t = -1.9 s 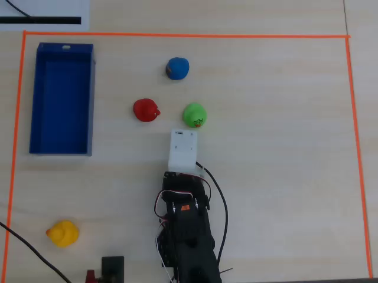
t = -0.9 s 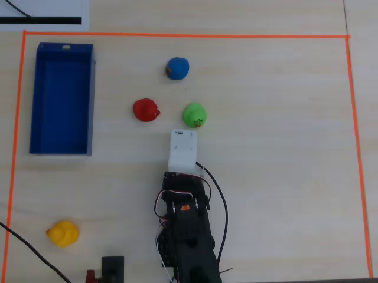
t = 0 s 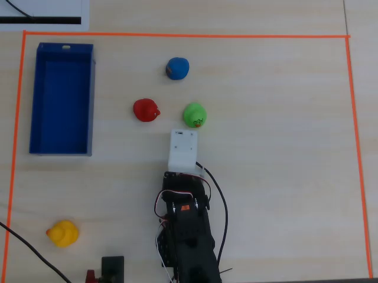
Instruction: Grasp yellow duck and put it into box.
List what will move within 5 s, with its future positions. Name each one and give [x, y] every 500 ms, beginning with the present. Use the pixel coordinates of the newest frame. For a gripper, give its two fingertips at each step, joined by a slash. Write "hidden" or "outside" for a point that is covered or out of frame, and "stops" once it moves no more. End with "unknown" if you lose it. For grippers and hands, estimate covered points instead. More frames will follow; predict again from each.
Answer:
gripper: [180, 174]/[178, 174] [180, 174]/[178, 174] [180, 174]/[178, 174] [180, 174]/[178, 174] [181, 176]/[181, 176] [184, 163]/[184, 163] [150, 167]/[126, 169] [116, 211]/[91, 221] [91, 221]/[62, 232] [73, 231]/[44, 245] [57, 231]/[28, 249]

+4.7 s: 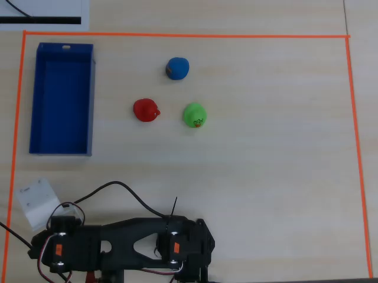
yellow rubber duck: hidden hidden [63, 233] [63, 233] [63, 233] [63, 233] [63, 233] [64, 233] [64, 232] [64, 208] [62, 165]
gripper: [65, 234]/[36, 249] [60, 222]/[31, 239] [75, 210]/[48, 225] [80, 215]/[53, 230] [83, 224]/[56, 239] [79, 228]/[50, 242] [69, 231]/[39, 244] [66, 231]/[37, 244] [65, 227]/[59, 230] [67, 205]/[63, 207] [59, 158]/[55, 159]

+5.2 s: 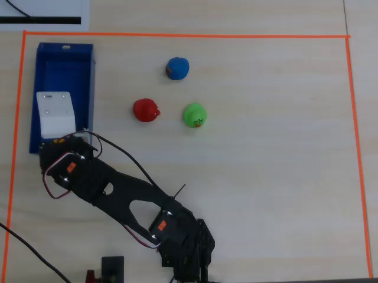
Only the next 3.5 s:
yellow rubber duck: [61, 147] [61, 131] [61, 114] [69, 100] [75, 89] [76, 92] stops
gripper: [56, 148]/[52, 148] [55, 126]/[51, 126] [54, 125]/[26, 124] [62, 165]/[62, 165] [131, 152]/[131, 152] [169, 168]/[169, 168] [179, 174]/[179, 174] [180, 174]/[180, 174]

